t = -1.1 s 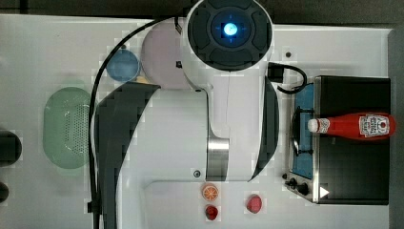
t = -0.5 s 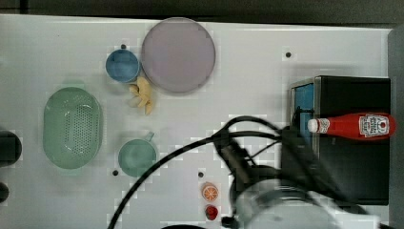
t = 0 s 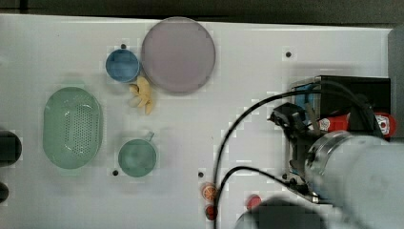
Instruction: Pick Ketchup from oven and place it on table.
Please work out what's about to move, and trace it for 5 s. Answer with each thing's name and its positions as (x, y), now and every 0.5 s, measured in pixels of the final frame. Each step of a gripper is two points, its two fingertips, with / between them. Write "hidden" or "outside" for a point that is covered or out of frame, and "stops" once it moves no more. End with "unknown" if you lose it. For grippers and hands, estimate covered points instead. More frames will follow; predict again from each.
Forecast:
red ketchup bottle: (354, 126) (354, 126) (354, 126) (354, 126) (355, 128) (362, 132) (358, 125) (341, 113) hidden hidden hidden
gripper: (300, 164)/(281, 121) (335, 167)/(327, 129) (381, 165)/(378, 128) (371, 149)/(371, 116) (367, 147)/(369, 115) (376, 146)/(378, 124) (373, 141)/(373, 117) (349, 118)/(342, 91) (275, 91)/(257, 63) (210, 110)/(194, 91) (215, 138)/(203, 120)

